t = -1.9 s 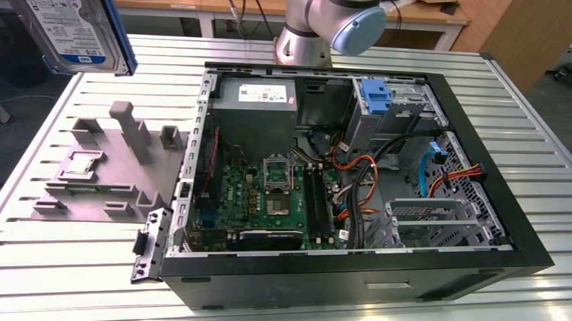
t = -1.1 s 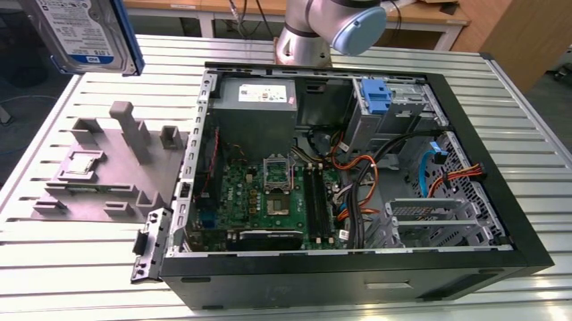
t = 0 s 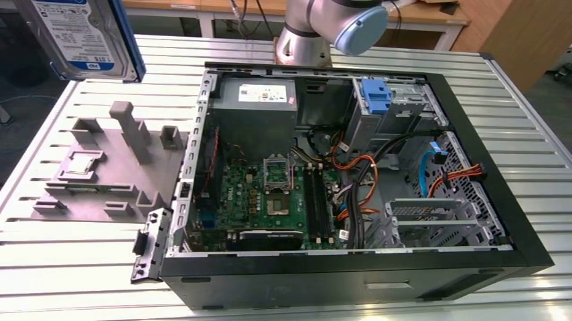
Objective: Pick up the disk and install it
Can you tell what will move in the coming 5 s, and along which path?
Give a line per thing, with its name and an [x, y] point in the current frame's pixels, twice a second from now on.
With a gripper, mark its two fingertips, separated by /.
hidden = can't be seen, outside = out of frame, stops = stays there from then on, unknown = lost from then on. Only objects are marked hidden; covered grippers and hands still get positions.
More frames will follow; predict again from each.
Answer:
hard disk in blue caddy: [82, 26] [87, 27] [91, 27] [93, 27] [95, 27] [97, 27] [100, 27] [102, 27] stops

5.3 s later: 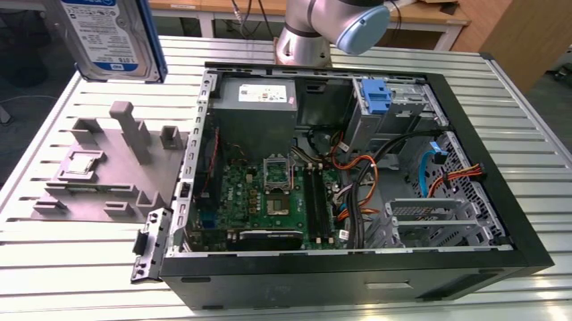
hard disk in blue caddy: [106, 27] [107, 27] [108, 28] [109, 28] [111, 28] [114, 28] [115, 28] [116, 28] stops

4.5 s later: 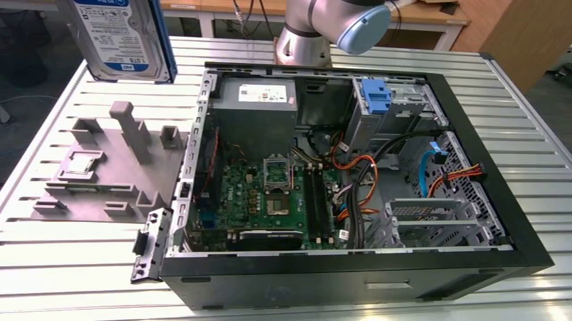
hard disk in blue caddy: [118, 28] [120, 28] [122, 28] [123, 28] [124, 28] [129, 30] [135, 31] [140, 31] [146, 31] [152, 31] [155, 32]
gripper: outside outside outside outside outside outside/[81, 2] outside/[90, 3] outside/[96, 3] outside/[102, 4] outside/[111, 4] outside/[117, 4]

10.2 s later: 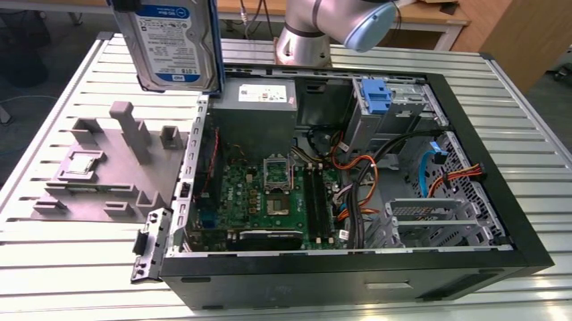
hard disk in blue caddy: [171, 37] [172, 38] [173, 39] [173, 40] [174, 41] [175, 41] [176, 42] [177, 44] stops
gripper: outside/[131, 11] [140, 0]/[133, 11] [140, 1]/[133, 12] [140, 2]/[132, 13] [141, 3]/[133, 14] [143, 3]/[136, 15] [145, 4]/[138, 16] stops

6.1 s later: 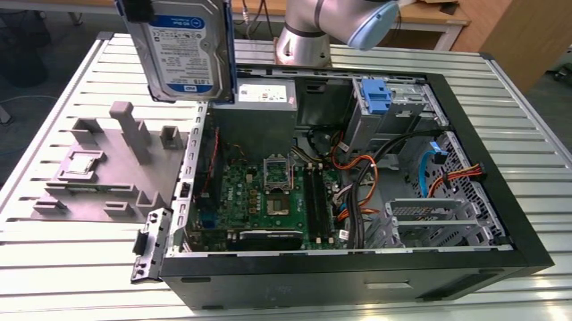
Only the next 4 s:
hard disk in blue caddy: [183, 47] [186, 47] [190, 48] [193, 48] [196, 48] [198, 48] [201, 49] [205, 49] [207, 49]
gripper: [151, 9]/[144, 21] [154, 9]/[147, 21] [157, 9]/[150, 22] [161, 10]/[154, 22] [164, 10]/[158, 23] [167, 11]/[161, 23] [172, 11]/[166, 23] [175, 11]/[170, 24] [179, 12]/[173, 24]

